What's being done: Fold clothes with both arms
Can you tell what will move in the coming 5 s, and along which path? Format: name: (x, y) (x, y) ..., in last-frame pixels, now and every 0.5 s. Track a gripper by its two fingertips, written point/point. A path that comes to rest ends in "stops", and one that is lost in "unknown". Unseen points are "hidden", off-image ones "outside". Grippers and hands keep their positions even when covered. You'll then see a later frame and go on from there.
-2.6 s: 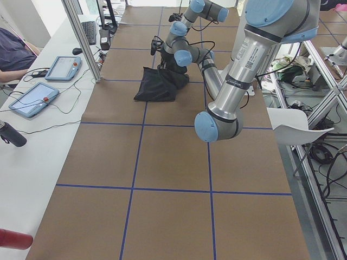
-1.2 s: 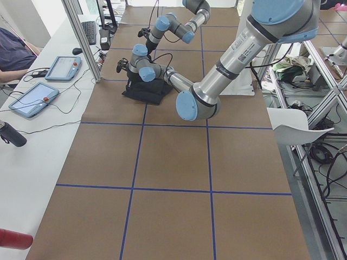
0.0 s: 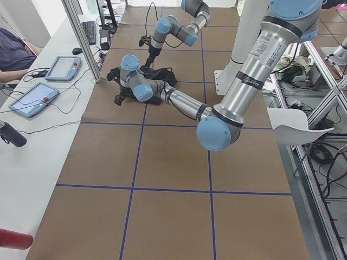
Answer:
robot's left gripper: (120, 104)/(129, 95) (118, 107)/(128, 98) (119, 109)/(129, 99) stops
robot's right gripper: (147, 69)/(151, 62) (146, 81)/(150, 72) (154, 89)/(154, 79) (158, 91)/(156, 81) (159, 93)/(157, 83) (158, 94)/(156, 85) (158, 95)/(156, 86) (160, 96)/(158, 88) (159, 93)/(158, 88) (155, 88)/(155, 88) (151, 78)/(150, 78)

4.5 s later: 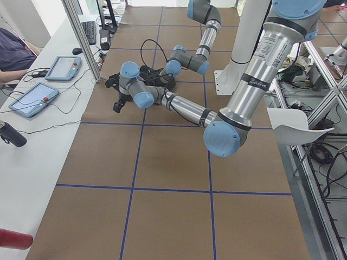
black garment: (148, 84) (146, 82) (144, 80) (142, 79) stops
robot's left gripper: (118, 111)/(128, 102) (118, 111)/(128, 102) (119, 110)/(129, 100) (121, 110)/(131, 100) (122, 109)/(131, 99) (124, 108)/(134, 98) (122, 135)/(129, 122) (128, 167)/(134, 151) (144, 187)/(151, 169) (151, 194)/(157, 174) (148, 196)/(155, 176)
robot's right gripper: (155, 88)/(155, 87) (150, 77)/(150, 77) (139, 60)/(139, 59) (136, 60)/(135, 59) (135, 59)/(133, 51) (134, 42)/(133, 33) (145, 24)/(143, 17) (158, 15)/(158, 9) (166, 7)/(168, 3) (170, 6)/(172, 2) (172, 6)/(174, 1)

